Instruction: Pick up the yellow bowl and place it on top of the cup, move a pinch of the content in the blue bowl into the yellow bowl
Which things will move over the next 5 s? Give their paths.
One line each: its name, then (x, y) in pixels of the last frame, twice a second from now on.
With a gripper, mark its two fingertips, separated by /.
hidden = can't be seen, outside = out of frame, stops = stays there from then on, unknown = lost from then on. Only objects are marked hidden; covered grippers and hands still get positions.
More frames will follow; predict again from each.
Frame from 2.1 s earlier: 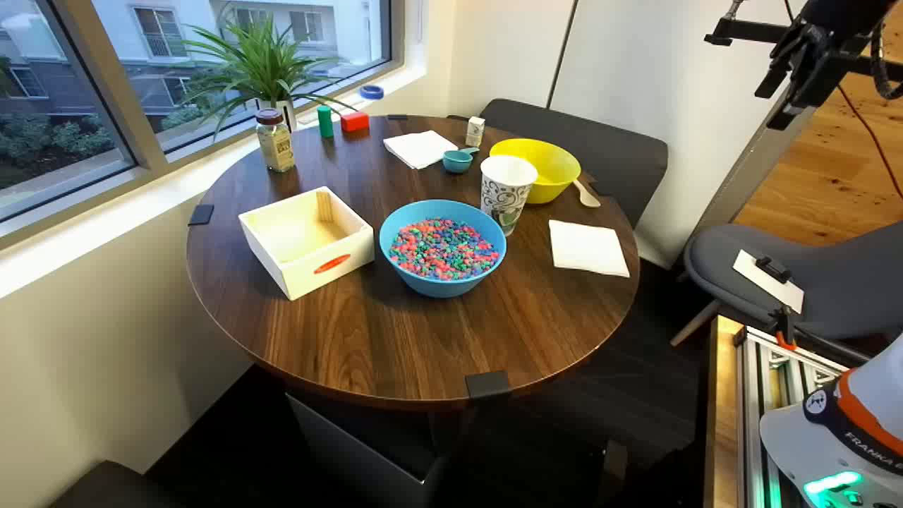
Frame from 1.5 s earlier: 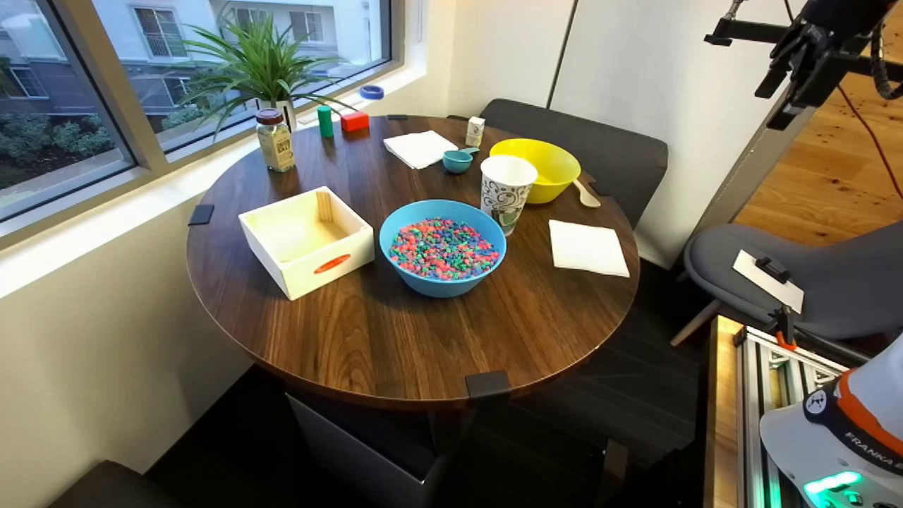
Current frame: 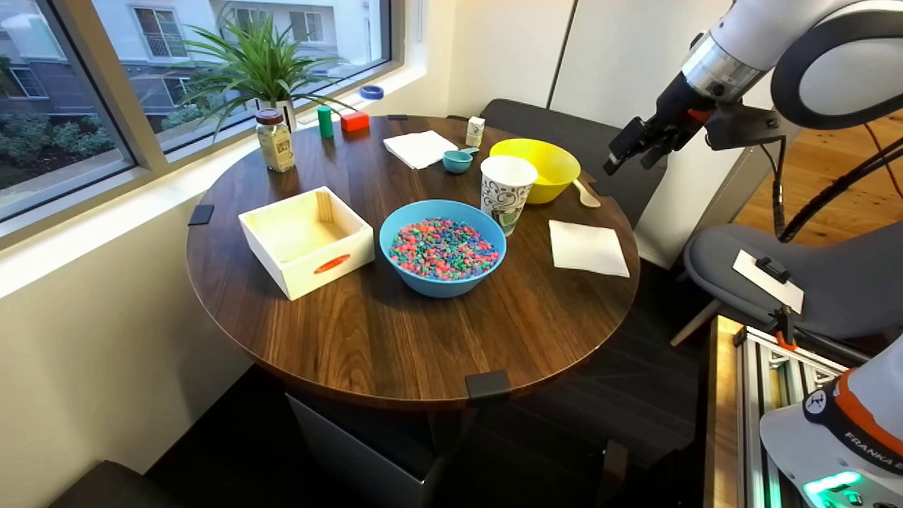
yellow bowl: (535, 169) (535, 169) (535, 169) (535, 169) (535, 169) (534, 169) (529, 166) (523, 153) (515, 130) (508, 106) (498, 86)
gripper: (643, 165)/(608, 172) (649, 162)/(612, 165) (651, 163)/(611, 159) (627, 163)/(589, 158) (606, 168)/(568, 162) (582, 172)/(562, 167) (566, 165)/(563, 164) (562, 152)/(560, 152) (558, 138)/(556, 137) (550, 107)/(548, 106) (542, 90)/(540, 89)

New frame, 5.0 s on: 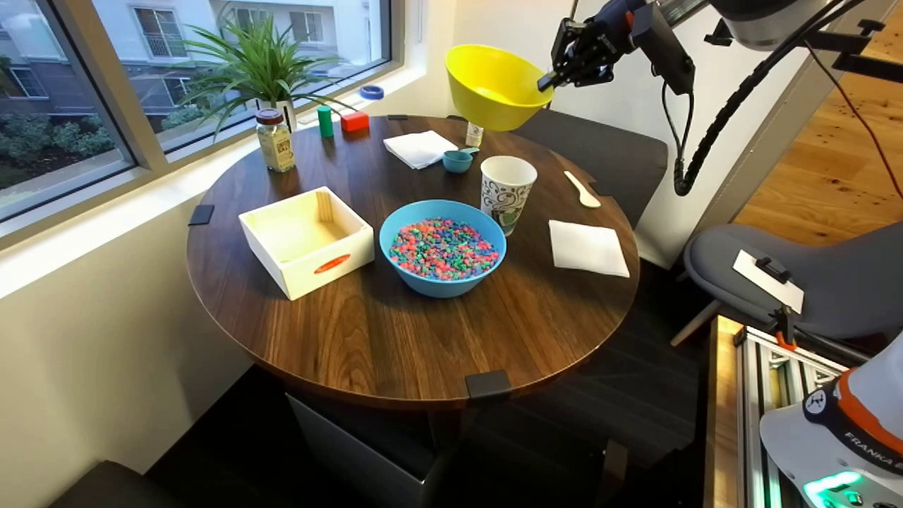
yellow bowl: (498, 86) (503, 105) (511, 127) (513, 135) (515, 144) stops
gripper: (542, 90)/(540, 89) (547, 105)/(545, 103) (553, 121)/(551, 120) (556, 129)/(554, 127) (557, 136)/(555, 135) (558, 138)/(556, 137) (559, 139)/(554, 137) (570, 142)/(547, 129) (574, 128)/(542, 110) (575, 114)/(541, 98) (573, 111)/(539, 94)

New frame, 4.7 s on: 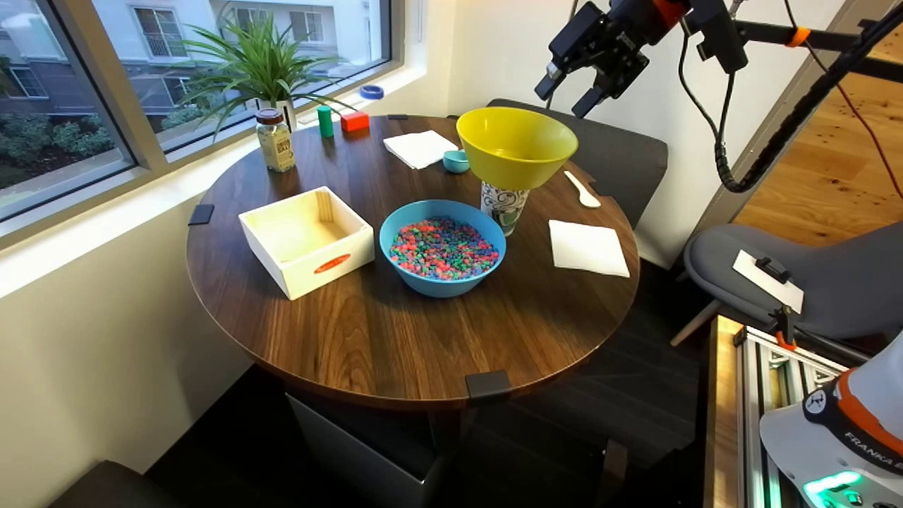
gripper: (575, 114)/(541, 98) (560, 86)/(525, 65) (534, 77)/(493, 53) (538, 116)/(493, 116) (542, 128)/(492, 144) (542, 130)/(491, 146) (531, 154)/(472, 168) (517, 192)/(457, 205) (505, 217)/(448, 233) (496, 236)/(442, 254) (493, 243)/(440, 262)

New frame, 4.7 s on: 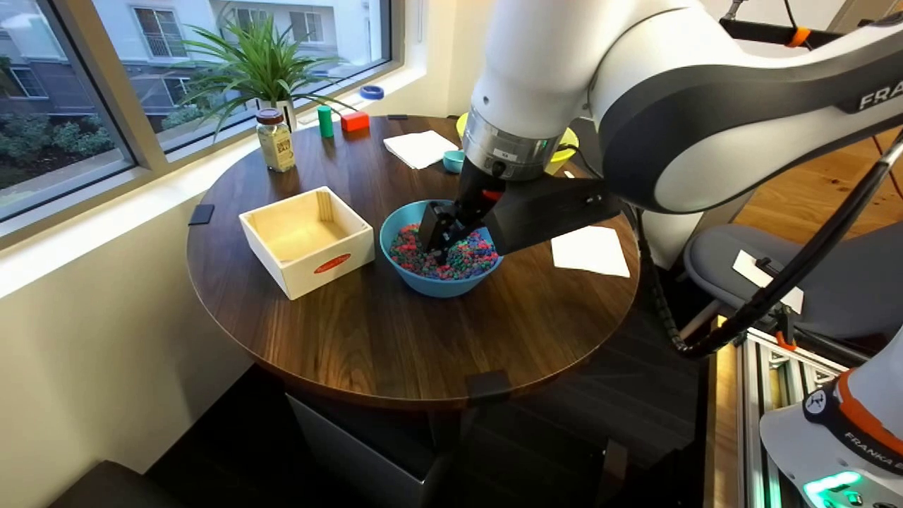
gripper: (495, 240)/(441, 258) (492, 244)/(439, 262) (486, 248)/(435, 265) (473, 254)/(439, 265) (455, 258)/(449, 260) (438, 242)/(431, 244) (422, 215)/(415, 216) (445, 144)/(437, 145) (500, 99)/(492, 100) (519, 115)/(512, 116) (538, 121)/(509, 123)

